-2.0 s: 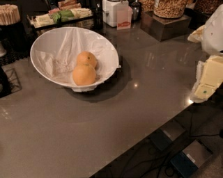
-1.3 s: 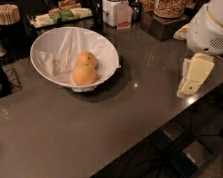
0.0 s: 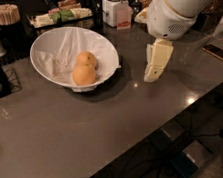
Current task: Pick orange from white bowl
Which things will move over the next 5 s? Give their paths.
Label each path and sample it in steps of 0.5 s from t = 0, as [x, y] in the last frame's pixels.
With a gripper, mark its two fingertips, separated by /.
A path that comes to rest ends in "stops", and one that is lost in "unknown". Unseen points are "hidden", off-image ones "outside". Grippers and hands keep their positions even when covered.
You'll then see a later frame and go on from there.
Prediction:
robot gripper: [148, 81]/[136, 21] [134, 71]/[121, 14] [121, 63]/[107, 6] [118, 63]/[103, 9] [111, 65]/[93, 16] [109, 67]/[91, 20] [109, 69]/[90, 24] [105, 71]/[82, 31] [105, 70]/[77, 33] [106, 70]/[74, 35] [109, 71]/[74, 36]

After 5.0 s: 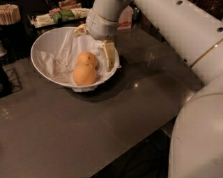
large orange: [84, 75] [84, 75] [84, 75] [84, 75] [84, 75] [79, 75] [77, 75] [77, 75] stops
robot gripper: [109, 71]/[74, 36] [105, 69]/[74, 40] [100, 67]/[74, 43] [92, 68]/[71, 47] [93, 68]/[70, 47] [82, 65]/[73, 56] [74, 66]/[69, 64] [76, 77]/[64, 67] [78, 80]/[61, 63] [84, 75]/[69, 61] [93, 79]/[68, 53]

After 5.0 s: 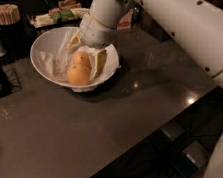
robot gripper: [93, 79]/[68, 53] [95, 79]/[68, 51] [94, 79]/[69, 52] [95, 79]/[71, 54] [95, 79]/[71, 57] [91, 79]/[69, 57] [91, 79]/[67, 56] [87, 81]/[62, 56] [86, 82]/[58, 57] [88, 85]/[60, 61] [89, 88]/[62, 65]

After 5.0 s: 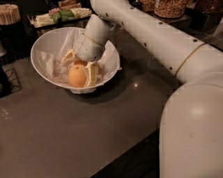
large orange: [80, 76] [80, 76] [79, 76] [80, 76] [80, 76] [82, 77] [88, 77] stops
robot gripper: [89, 88]/[62, 65] [83, 88]/[65, 72] [83, 88]/[65, 73] [83, 88]/[65, 72] [83, 87]/[65, 71] [78, 76]/[66, 66] [71, 62]/[65, 58] [71, 62]/[65, 58] [71, 62]/[65, 59] [77, 66]/[68, 54] [93, 79]/[76, 39]

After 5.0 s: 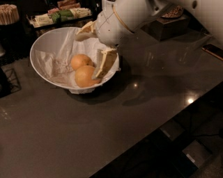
robot gripper: [93, 79]/[76, 39] [99, 82]/[77, 28] [101, 84]/[80, 26] [101, 84]/[85, 27] [100, 81]/[89, 28] [97, 78]/[88, 32] [89, 68]/[85, 44] [91, 71]/[86, 43] [95, 76]/[90, 47] [98, 81]/[92, 51] [100, 82]/[93, 50]

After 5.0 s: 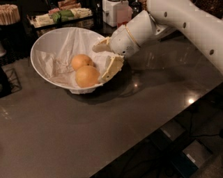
robot gripper: [100, 82]/[93, 50] [97, 81]/[89, 49] [91, 80]/[83, 54] [90, 82]/[82, 54] [91, 88]/[81, 55] [91, 93]/[80, 57] [91, 94]/[79, 58] [99, 94]/[88, 58] [107, 90]/[95, 55] [110, 83]/[99, 53] [106, 70]/[101, 55]

